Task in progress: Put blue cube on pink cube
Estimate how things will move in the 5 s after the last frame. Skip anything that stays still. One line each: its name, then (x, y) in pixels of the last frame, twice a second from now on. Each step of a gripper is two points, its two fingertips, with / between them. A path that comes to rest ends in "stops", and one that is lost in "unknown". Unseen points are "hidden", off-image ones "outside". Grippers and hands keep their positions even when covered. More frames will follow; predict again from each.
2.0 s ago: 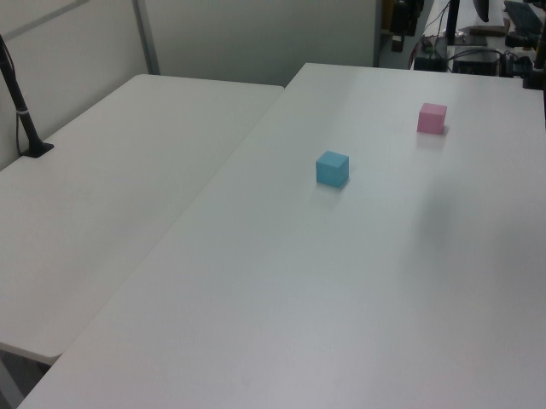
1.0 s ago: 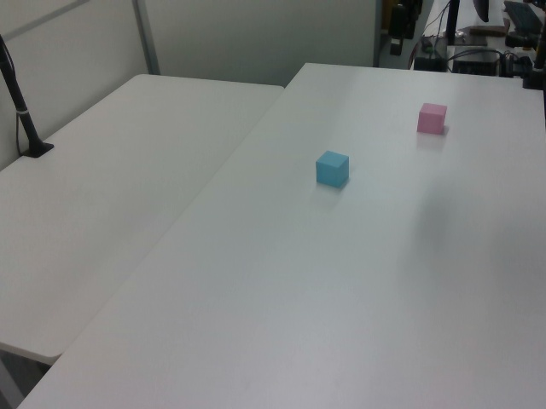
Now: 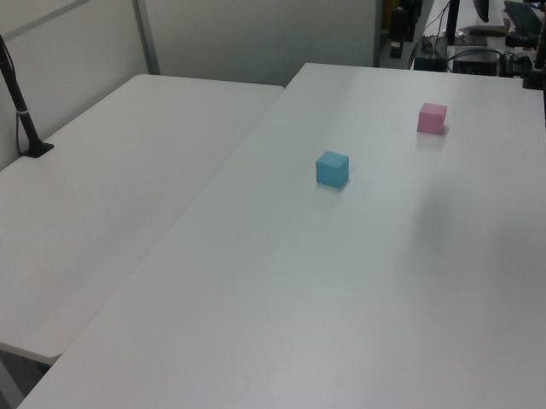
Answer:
blue cube: (333, 169) (333, 169) (333, 169) (333, 169) (333, 169) (333, 169) (333, 169) (333, 169) (333, 169) (333, 169) (336, 148)
gripper: (407, 43)/(395, 59) (406, 44)/(395, 59) (412, 47)/(402, 63) (398, 63)/(388, 78) (361, 94)/(344, 106) (342, 126)/(323, 139) (341, 139)/(323, 154) (342, 148)/(324, 164) (343, 153)/(326, 170) (343, 161)/(330, 175) (341, 149)/(329, 159)

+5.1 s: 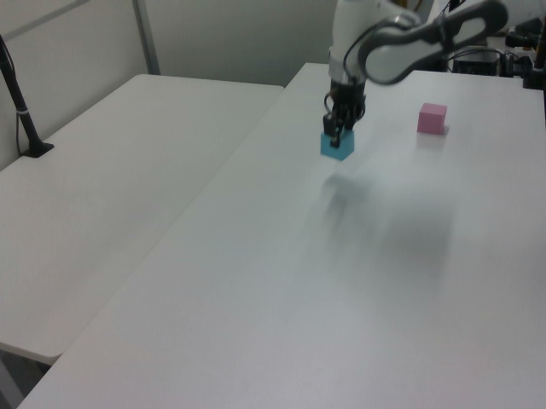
blue cube: (337, 143) (380, 83) (406, 67) (428, 68) (433, 76) (434, 88) (435, 92) (435, 97) stops
gripper: (347, 138)/(335, 147) (394, 72)/(380, 80) (413, 62)/(401, 70) (441, 62)/(432, 70) (447, 70)/(438, 79) (442, 83)/(434, 92) (443, 86)/(436, 95) (443, 91)/(436, 100) (444, 85)/(434, 101) (446, 81)/(435, 98) (454, 33)/(437, 45)

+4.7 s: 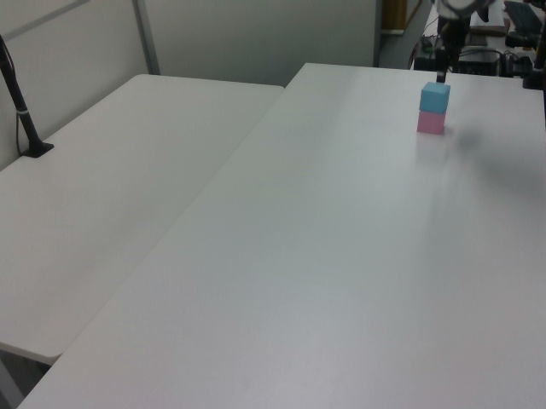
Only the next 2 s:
gripper: (454, 65)/(441, 80) (448, 21)/(431, 34) (438, 25)/(422, 38) (428, 28)/(416, 42) (429, 29)/(416, 42)

